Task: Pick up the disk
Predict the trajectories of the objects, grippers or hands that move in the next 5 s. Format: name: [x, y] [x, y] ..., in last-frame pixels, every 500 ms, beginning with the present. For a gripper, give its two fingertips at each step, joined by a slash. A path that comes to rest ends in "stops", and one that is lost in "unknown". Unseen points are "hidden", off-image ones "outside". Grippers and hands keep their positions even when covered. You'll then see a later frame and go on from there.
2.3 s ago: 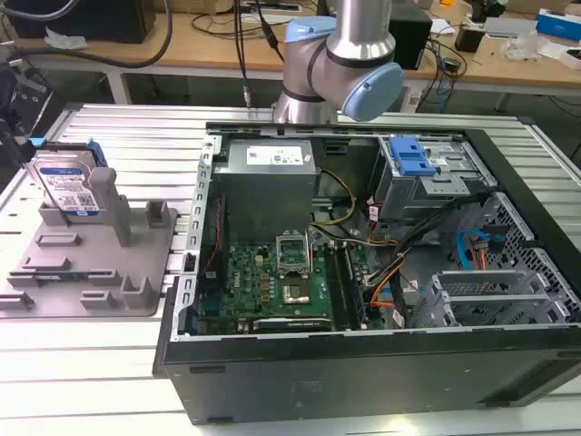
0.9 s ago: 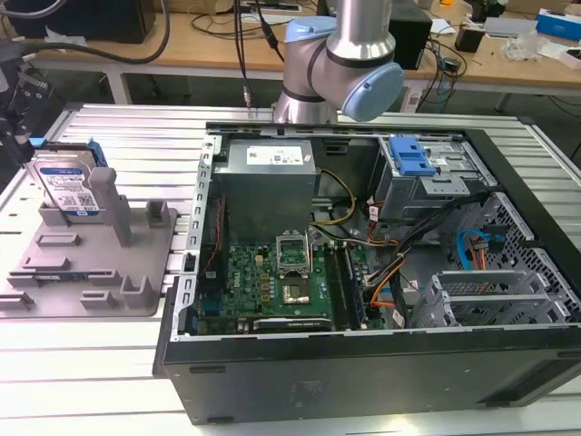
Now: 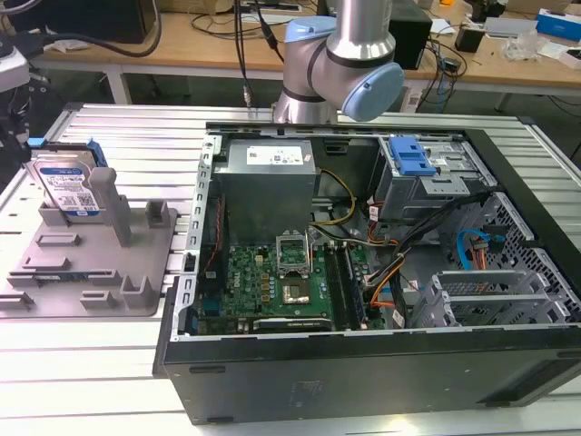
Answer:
black robot gripper: [25, 163]/[39, 144] [24, 163]/[38, 143] [24, 163]/[37, 143] [32, 159]/[40, 142] [40, 153]/[42, 142] [40, 153]/[42, 142] [39, 152]/[42, 143] [39, 152]/[42, 143] [38, 152]/[41, 144] stops

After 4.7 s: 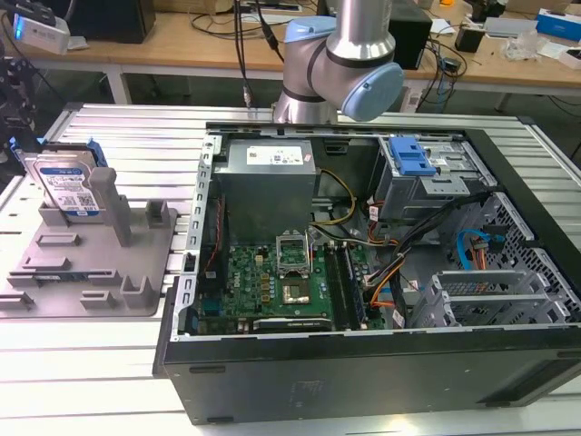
black robot gripper: [35, 152]/[38, 144] [34, 152]/[38, 144] [21, 160]/[39, 141] [21, 144]/[42, 134] [23, 125]/[45, 116] [13, 127]/[35, 117] [13, 128]/[35, 117] [13, 132]/[35, 121] [14, 137]/[35, 126] [20, 146]/[38, 133] [30, 158]/[42, 141]

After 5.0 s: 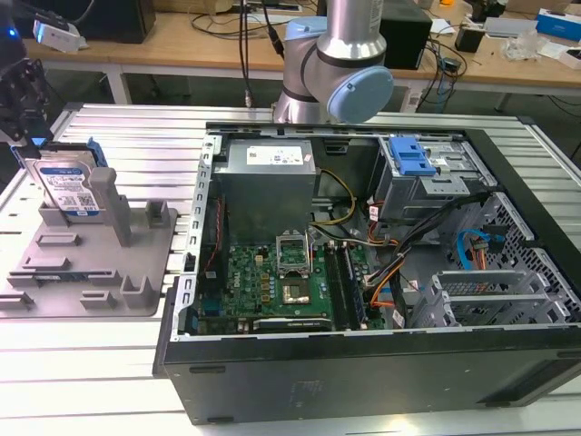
black robot gripper: [30, 158]/[42, 141] [31, 160]/[43, 142] [32, 162]/[43, 144] [33, 164]/[44, 146] [34, 166]/[45, 148] [35, 168]/[46, 150] [36, 170]/[47, 151] stops

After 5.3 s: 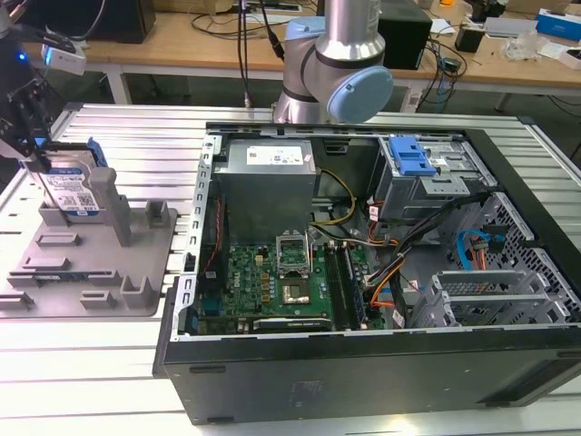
hard disk in blue caddy: [64, 183] [64, 183] [64, 183] [64, 182] [64, 181] [61, 175] [55, 159] [49, 144] [42, 129] [30, 102] [15, 70]
black robot gripper: [41, 172]/[48, 156] [41, 172]/[48, 156] [41, 172]/[48, 156] [41, 171]/[48, 156] [40, 170]/[47, 155] [36, 163]/[44, 148] [27, 145]/[35, 130] [18, 127]/[27, 113] [9, 110]/[18, 96] outside outside

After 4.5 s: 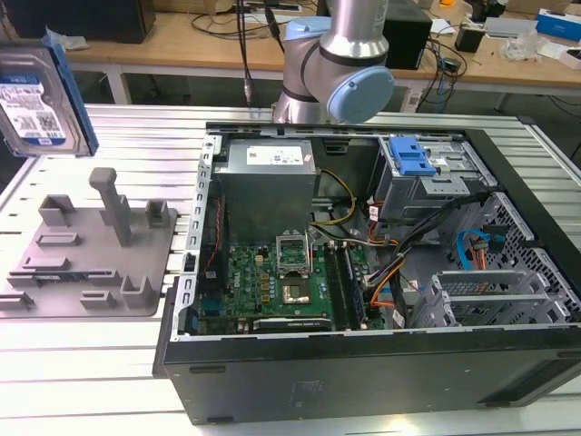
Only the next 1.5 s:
hard disk in blue caddy: [30, 102] [15, 70] [9, 57] [9, 56]

